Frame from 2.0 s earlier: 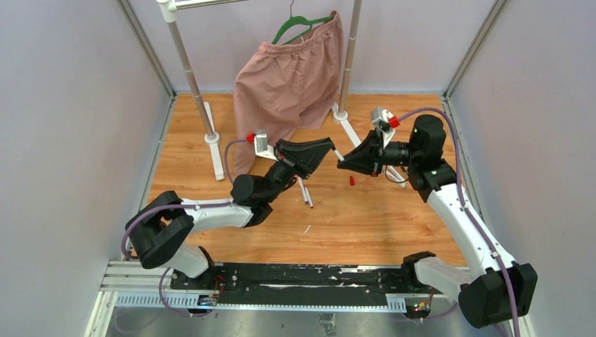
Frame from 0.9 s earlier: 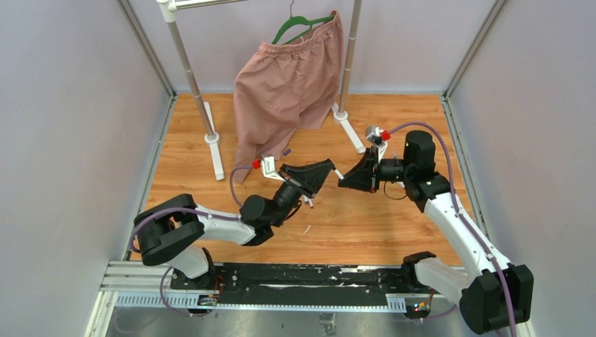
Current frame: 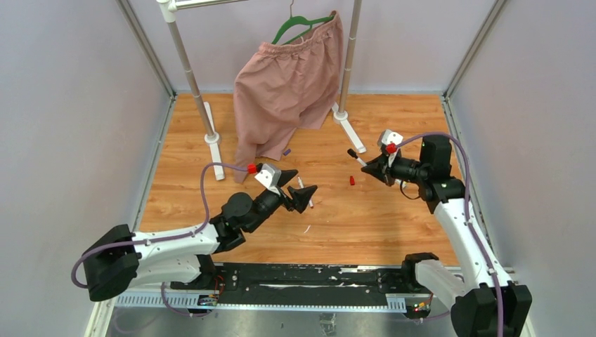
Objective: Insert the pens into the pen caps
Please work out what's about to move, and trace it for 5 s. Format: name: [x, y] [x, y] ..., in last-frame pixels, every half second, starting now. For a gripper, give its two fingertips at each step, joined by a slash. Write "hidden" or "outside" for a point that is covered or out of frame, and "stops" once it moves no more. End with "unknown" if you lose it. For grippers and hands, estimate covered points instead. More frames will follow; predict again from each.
white pen with black tip: [362, 163] [379, 165] [385, 170] [385, 174] [387, 178] [387, 184] stops
black pen cap: [352, 154] [370, 157] [377, 162] [378, 165] [379, 168] [379, 173] stops
robot's left gripper: [297, 171]/[316, 185] [292, 177]/[311, 193] [292, 176]/[311, 192] [292, 176]/[311, 192] [292, 176]/[311, 192] [291, 178]/[310, 194] [291, 178]/[310, 194] [289, 172]/[307, 185] [311, 169]/[327, 176] [314, 180]/[331, 185] [303, 184]/[327, 189]
robot's right gripper: [363, 166]/[363, 166] [384, 171]/[384, 171] [389, 177]/[389, 177] [389, 182]/[390, 181] [389, 183]/[392, 182] [389, 182]/[393, 180] [380, 169]/[385, 165] [364, 155]/[368, 148] [364, 161]/[369, 155] stops

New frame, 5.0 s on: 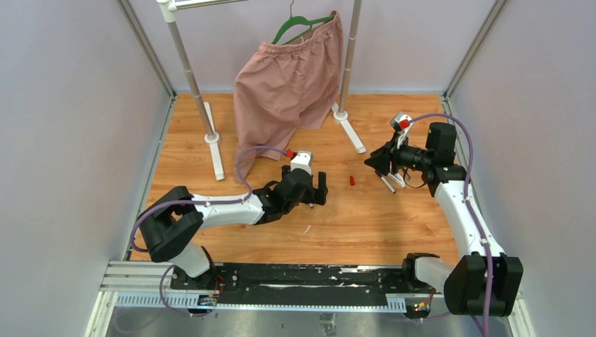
white pen with red tip: [305, 192] [305, 192] [305, 192] [305, 192] [305, 192] hidden hidden hidden hidden hidden [323, 181]
robot's left gripper: [302, 184]/[327, 189] [303, 181]/[313, 182] [303, 186]/[309, 187] [304, 189]/[310, 189] [304, 190]/[310, 191] [307, 192]/[314, 193] [307, 194]/[313, 194] [308, 194]/[315, 195] [316, 195]/[318, 195] [316, 194]/[318, 195] [322, 183]/[324, 184]

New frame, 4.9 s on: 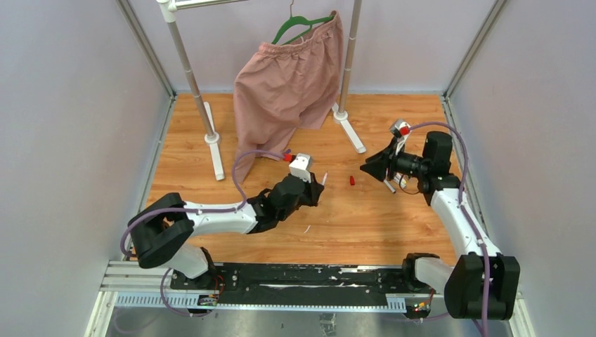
white pen with red tip: [322, 183] [331, 166] [336, 164] [339, 166] [338, 170] [338, 175] stops
robot's left gripper: [321, 185]/[323, 186] [328, 168]/[330, 168] [335, 166]/[337, 166] [337, 164]/[339, 165] [323, 169]/[336, 179] [329, 171]/[337, 185] [340, 172]/[343, 177] [338, 172]/[338, 172] stops
robot's right gripper: [360, 166]/[365, 160] [340, 175]/[344, 165] [333, 179]/[336, 171] [332, 174]/[332, 174] [333, 177]/[334, 176] [335, 186]/[335, 185] [334, 189]/[334, 188] [334, 191]/[334, 183] [332, 185]/[332, 177] [330, 184]/[331, 178] [329, 183]/[329, 183]

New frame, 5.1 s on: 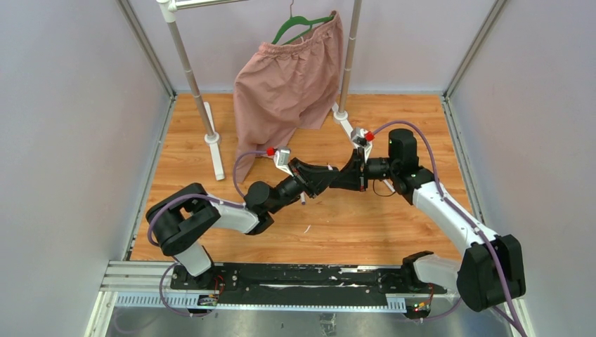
white pen with red tip: [334, 177] [350, 168] [370, 154] [379, 148] stops
robot's left gripper: [337, 168]/[339, 171] [321, 171]/[329, 179] [342, 172]/[356, 177] [346, 180]/[356, 183] [346, 179]/[356, 182] [349, 180]/[353, 181] [338, 193]/[341, 195] [322, 209]/[323, 212] [310, 217]/[310, 221] [300, 210]/[301, 213] [301, 210]/[302, 216]
robot's right gripper: [329, 183]/[329, 182] [342, 175]/[342, 175] [366, 159]/[367, 159] [376, 153]/[377, 152] [377, 151]/[378, 151] [377, 151]/[378, 150] [376, 151]/[377, 151] stops

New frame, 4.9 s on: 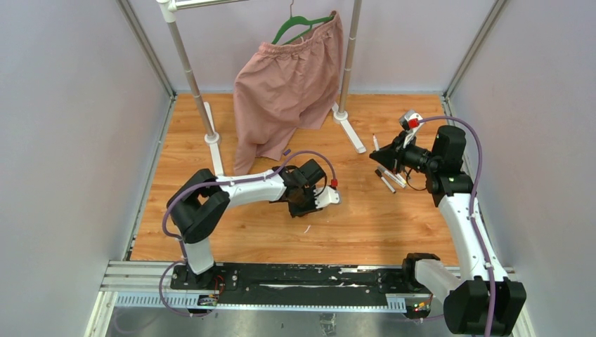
robot's left gripper: [301, 212]/[302, 216] [296, 200]/[300, 209] [297, 213]/[297, 213] [298, 219]/[299, 219] [299, 208]/[300, 209] [295, 202]/[298, 203] [282, 185]/[305, 195] [293, 196]/[305, 196] [293, 203]/[306, 204] stops

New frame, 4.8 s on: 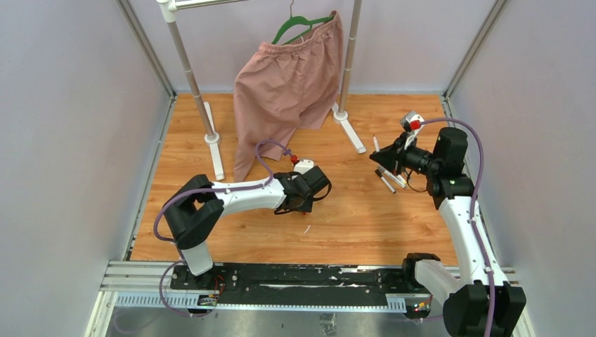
white pen with red tip: [378, 149] [378, 149] [377, 149] [377, 149] [376, 151] [374, 155] [366, 161] [357, 166] [351, 169] stops
red pen cap: [304, 209] [304, 210] [304, 210] [304, 210] hidden hidden [324, 159] [333, 155] [340, 152] stops
robot's left gripper: [294, 204]/[305, 205] [296, 203]/[308, 205] [297, 205]/[308, 206] [301, 206]/[306, 206] [296, 209]/[300, 210] [313, 185]/[316, 186] [318, 152]/[320, 154] [331, 141]/[332, 143] [338, 145]/[339, 147] stops
robot's right gripper: [372, 154]/[372, 153] [371, 155]/[371, 154] [371, 154]/[371, 154] [371, 154]/[372, 153] [371, 154]/[371, 153] [366, 159]/[367, 158] [362, 165]/[362, 164] [347, 174]/[347, 174] [343, 176]/[343, 175] stops

